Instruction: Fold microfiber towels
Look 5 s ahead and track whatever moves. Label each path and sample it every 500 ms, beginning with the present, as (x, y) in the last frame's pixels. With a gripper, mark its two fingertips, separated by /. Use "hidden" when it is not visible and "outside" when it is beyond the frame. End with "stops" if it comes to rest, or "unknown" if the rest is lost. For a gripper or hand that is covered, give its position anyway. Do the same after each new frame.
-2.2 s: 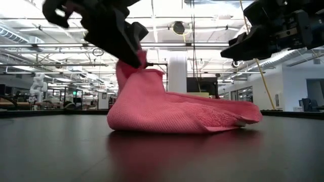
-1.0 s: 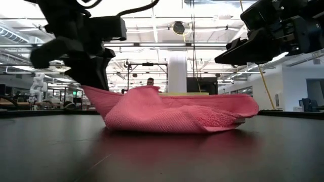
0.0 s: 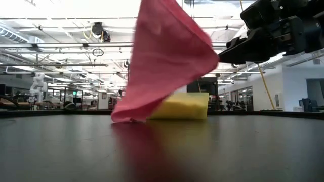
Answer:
pink microfiber towel: (162, 58) (144, 57) (161, 56) (173, 58) (139, 110) (149, 115) (151, 116) (149, 118) (146, 120) (147, 119) (152, 88)
left gripper: outside outside outside outside (104, 81)/(109, 80) (108, 77)/(111, 76) (133, 100)/(137, 98) (131, 114)/(140, 113) (124, 115)/(135, 115) (130, 109)/(137, 108) (141, 52)/(144, 50)
right gripper: (215, 56)/(217, 61) (207, 56)/(208, 59) (210, 41)/(222, 40) (214, 29)/(234, 23) (214, 49)/(232, 45) (214, 46)/(232, 43) (213, 44)/(231, 41) (213, 45)/(231, 41) (213, 45)/(231, 42) stops

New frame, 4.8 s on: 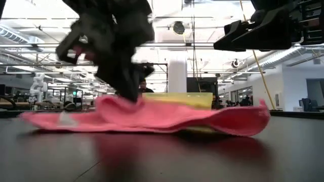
pink microfiber towel: (149, 117) (157, 86) (172, 101) (194, 113) (199, 117) (200, 118) (198, 117) (181, 103) (146, 84) (143, 88) (128, 95)
left gripper: (134, 102)/(138, 100) (144, 48)/(148, 45) (146, 70)/(153, 67) (143, 90)/(158, 88) (148, 93)/(158, 90) (153, 96)/(159, 92) (143, 96)/(153, 95) (147, 59)/(151, 56) (147, 31)/(151, 29) (143, 36)/(147, 34) (109, 49)/(113, 47)
right gripper: (214, 45)/(231, 42) (214, 48)/(232, 45) (214, 48)/(232, 45) (214, 48)/(232, 45) (214, 48)/(232, 45) (214, 49)/(232, 45) (214, 49)/(232, 46) (214, 50)/(233, 47) (209, 57)/(226, 57) (194, 83)/(200, 92) (186, 93)/(194, 103)

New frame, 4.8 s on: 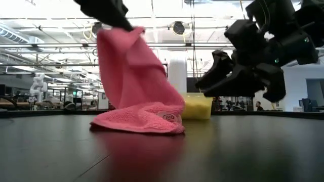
pink microfiber towel: (138, 88) (113, 106) (110, 108) (116, 110) (122, 111) (128, 111) (130, 111) (129, 112) (128, 113) (105, 119) (91, 121)
left gripper: (130, 32)/(134, 29) (77, 76)/(83, 73) (76, 84)/(85, 80) (81, 76)/(92, 77) (79, 91)/(93, 92) (74, 108)/(92, 105) (74, 102)/(93, 101) (60, 107)/(81, 108) (70, 107)/(90, 109) (37, 121)/(55, 125) (2, 123)/(31, 129)
right gripper: (195, 85)/(204, 94) (171, 104)/(179, 116) (161, 99)/(178, 113) (165, 103)/(175, 108) (175, 98)/(180, 99) (188, 88)/(190, 90) (190, 88)/(192, 90) (191, 88)/(193, 91) (191, 88)/(193, 91) (194, 92)/(197, 95) (191, 99)/(197, 105)

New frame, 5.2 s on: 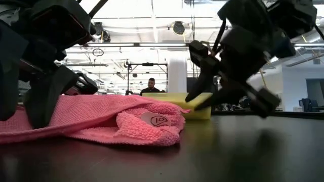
pink microfiber towel: (90, 120) (91, 119) (92, 118) (93, 118) (104, 114) (160, 91) (201, 75) (203, 73) (204, 62) (206, 48) (263, 24)
left gripper: (4, 120)/(39, 127) (22, 116)/(53, 124) (40, 113)/(67, 121) (45, 113)/(71, 121) (57, 104)/(80, 110) (118, 63)/(125, 60) (159, 58)/(166, 50) (177, 107)/(179, 96) (161, 84)/(162, 75) (138, 39)/(141, 35) (124, 35)/(126, 32)
right gripper: (186, 101)/(195, 109) (187, 104)/(197, 116) (188, 108)/(200, 123) (176, 101)/(192, 116) (179, 91)/(186, 95) (191, 17)/(193, 21) (192, 0)/(194, 2) (191, 1)/(193, 5) outside outside outside

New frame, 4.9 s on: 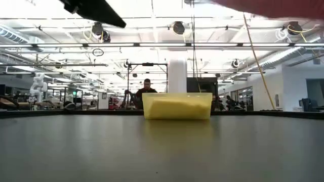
pink microfiber towel: (268, 3) (241, 112) (236, 110) (239, 110) (242, 110) (241, 108) (241, 108) (193, 113) (153, 113) (142, 112) (135, 117)
left gripper: (124, 27)/(126, 24) (124, 67)/(126, 65) (167, 89)/(170, 85) (192, 117)/(197, 113) (192, 116)/(199, 111) (177, 101)/(182, 97) (199, 100)/(202, 96) (164, 107)/(170, 103) (130, 89)/(134, 86) (131, 97)/(136, 92) (133, 112)/(141, 105)
right gripper: outside (191, 70)/(192, 74) (181, 49)/(183, 53) (181, 50)/(183, 54) (184, 47)/(186, 51) (198, 34)/(200, 40) (202, 33)/(204, 39) (201, 41)/(203, 45) (208, 41)/(209, 45) (210, 38)/(212, 42) (209, 37)/(210, 41)

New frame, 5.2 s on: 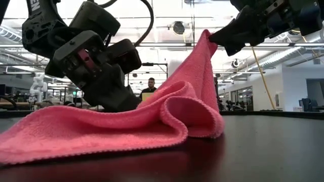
pink microfiber towel: (131, 120) (175, 78) (137, 88) (146, 95) (145, 95) (136, 99) (140, 107) (142, 110) stops
left gripper: (131, 114)/(141, 106) (101, 3)/(106, 0) (86, 44)/(92, 37) (89, 70)/(92, 67) (89, 64)/(91, 63) (92, 72)/(95, 71) (78, 108)/(85, 105) (77, 108)/(89, 106) (77, 103)/(90, 99) (75, 96)/(91, 93) (77, 113)/(95, 114)
right gripper: (209, 37)/(210, 41) (258, 0)/(260, 0) (202, 20)/(204, 23) (203, 47)/(205, 50) (197, 50)/(199, 53) (191, 60)/(192, 63) (195, 69)/(196, 72) (197, 71)/(199, 74) stops

